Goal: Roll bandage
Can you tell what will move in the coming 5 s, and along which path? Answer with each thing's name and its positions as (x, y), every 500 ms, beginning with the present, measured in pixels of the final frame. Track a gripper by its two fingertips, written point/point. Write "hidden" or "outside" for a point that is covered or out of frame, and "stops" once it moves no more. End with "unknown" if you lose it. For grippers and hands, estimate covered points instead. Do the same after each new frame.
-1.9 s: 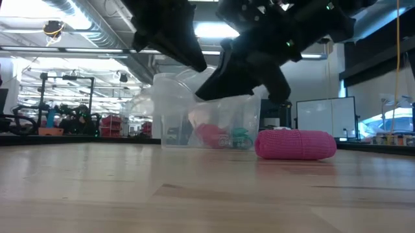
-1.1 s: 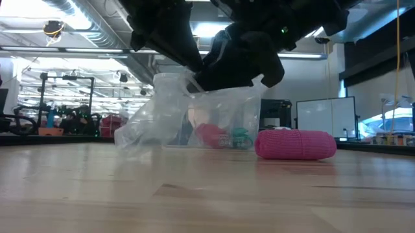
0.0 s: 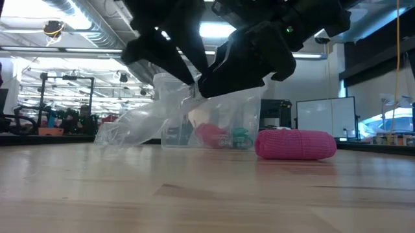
clear zip bag: (150, 118) (149, 122) (156, 116) (156, 112) (150, 111) (163, 115) (172, 113) (182, 106) (182, 113) (180, 117) (182, 115)
robot's left gripper: (194, 82)/(206, 74) (187, 96)/(200, 91) (193, 100)/(194, 99) (188, 88)/(188, 88) (190, 85)/(190, 85) (179, 84)/(179, 84) (183, 95)/(183, 95) (205, 75)/(205, 75) (192, 83)/(192, 83) stops
robot's right gripper: (195, 97)/(193, 92) (196, 99)/(195, 95) (194, 95)/(193, 92) (197, 98)/(192, 90) (206, 105)/(192, 94) (215, 132)/(199, 119) (217, 133)/(200, 121) (238, 123)/(215, 112) (236, 139)/(211, 128) (233, 135)/(207, 127) (214, 89)/(201, 87)

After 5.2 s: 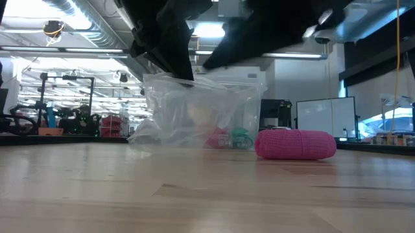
pink bandage roll: (295, 144) (295, 144) (295, 144) (294, 123) (286, 31) (260, 1) (246, 4) (238, 5) (238, 12) (240, 25) (235, 25)
clear zip bag: (185, 113) (185, 113) (185, 113) (187, 109) (198, 101) (220, 91) (226, 89) (225, 88) (212, 87) (218, 68) (217, 58)
robot's left gripper: (191, 85)/(191, 85) (191, 86)/(191, 86) (191, 85)/(191, 85) (190, 84)/(190, 84) (204, 63)/(204, 63) (221, 47)/(221, 47) (231, 40)/(231, 40) (231, 43)/(231, 43) (228, 45)/(228, 45) (235, 37)/(235, 37) (233, 35)/(233, 35)
robot's right gripper: (222, 66)/(206, 70) (276, 103)/(261, 100) (278, 153)/(267, 148) (274, 144)/(270, 143) (262, 1)/(256, 6) outside outside outside outside outside (220, 14)/(216, 6)

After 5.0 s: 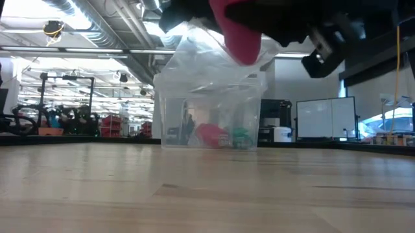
pink bandage roll: (235, 25) (237, 52) (242, 57) (262, 33) (273, 46) (262, 62) (245, 76) (246, 106) (240, 110) stops
clear zip bag: (217, 58) (217, 58) (224, 66) (224, 88) (219, 75) (217, 81) (216, 94) (231, 123) (236, 131) stops
robot's left gripper: (233, 35)/(233, 35) (234, 34)/(234, 34) (248, 22)/(248, 22) (241, 58)/(241, 58) (264, 16)/(264, 16) (260, 5)/(260, 5) (247, 34)/(247, 34) (204, 78)/(211, 72) (156, 131)/(163, 133) (180, 121)/(186, 117) (197, 125)/(202, 121)
robot's right gripper: (220, 14)/(216, 6) (219, 59)/(215, 51) (224, 67)/(220, 61) (264, 8)/outside (269, 35)/(255, 24) (247, 59)/(236, 48) (228, 84)/(221, 77) (232, 126)/(225, 120) (212, 102)/(208, 101) stops

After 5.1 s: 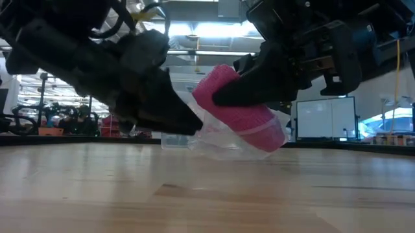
pink bandage roll: (239, 108) (240, 110) (240, 110) (238, 106) (237, 102) (243, 109) (248, 116) (254, 116) (244, 116) (232, 116) (244, 114)
clear zip bag: (237, 130) (241, 134) (243, 134) (240, 130) (237, 126) (232, 125) (227, 124) (232, 121) (224, 119) (214, 118) (224, 117)
robot's left gripper: (197, 131)/(202, 127) (208, 134)/(213, 130) (209, 131)/(215, 127) (216, 139)/(222, 136) (217, 142)/(218, 142) (223, 80)/(223, 80) (222, 82)/(222, 82) (243, 64)/(243, 64) (236, 82)/(236, 82) stops
robot's right gripper: (211, 101)/(208, 101) (212, 103)/(209, 103) (212, 103)/(209, 103) (211, 103)/(208, 102) (210, 95)/(207, 94) (223, 119)/(219, 114) (224, 120)/(222, 116) (225, 122)/(222, 119) (260, 105)/(240, 107) (256, 71)/(238, 77) (320, 53)/(289, 65)

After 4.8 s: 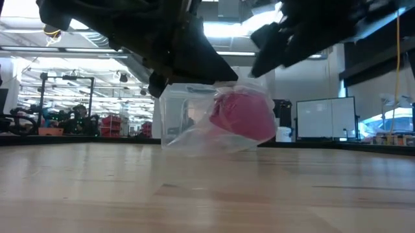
pink bandage roll: (244, 115) (245, 113) (244, 114) (243, 115) (254, 88) (252, 103) (245, 120) (239, 122) (239, 121) (239, 122) (245, 126)
clear zip bag: (224, 118) (226, 116) (226, 116) (227, 116) (242, 95) (248, 98) (247, 104) (241, 103) (239, 102) (239, 103) (246, 107)
robot's left gripper: (235, 81)/(236, 81) (236, 78)/(236, 78) (233, 76)/(233, 76) (233, 75)/(233, 75) (240, 50)/(240, 50) (226, 51)/(226, 51) (210, 70)/(211, 69) (220, 16)/(227, 1) (276, 58)/(287, 49) (278, 62)/(284, 57) (279, 62)/(280, 61)
robot's right gripper: (275, 67)/(251, 77) (315, 93)/(291, 92) (284, 99)/(271, 97) (273, 108)/(273, 107) (292, 72)/(292, 72) (286, 49)/(286, 49) (289, 61)/(289, 61) (289, 67)/(289, 67) (284, 63)/(284, 63) stops

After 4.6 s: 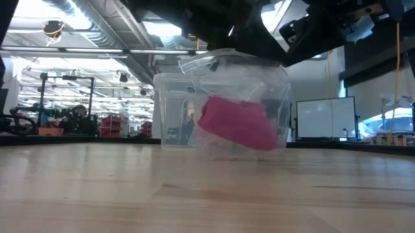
pink bandage roll: (239, 122) (246, 127) (254, 131) (275, 130) (284, 134) (298, 145) stops
clear zip bag: (239, 104) (247, 108) (256, 112) (277, 113) (289, 119) (319, 143) stops
clear plastic box with lid: (209, 111) (209, 111) (209, 111) (209, 111) (209, 111) (209, 111) (209, 111) (209, 111) (204, 110) (198, 109) (194, 107)
robot's left gripper: (278, 62)/(283, 59) (279, 62)/(280, 61) (272, 70)/(273, 69) (247, 96)/(249, 95) (244, 68)/(249, 63) (171, 37)/(177, 32) (144, 64)/(152, 60) (153, 76)/(161, 67) (154, 81)/(162, 73) (159, 74)/(166, 67) (138, 79)/(145, 72)
robot's right gripper: (285, 64)/(285, 64) (286, 66)/(286, 66) (299, 77)/(299, 77) (316, 74)/(316, 74) (325, 71)/(317, 73) (291, 45)/(282, 49) (264, 72)/(267, 83) (254, 84)/(258, 99) (253, 82)/(256, 97) (245, 66)/(247, 84) (244, 65)/(247, 83)

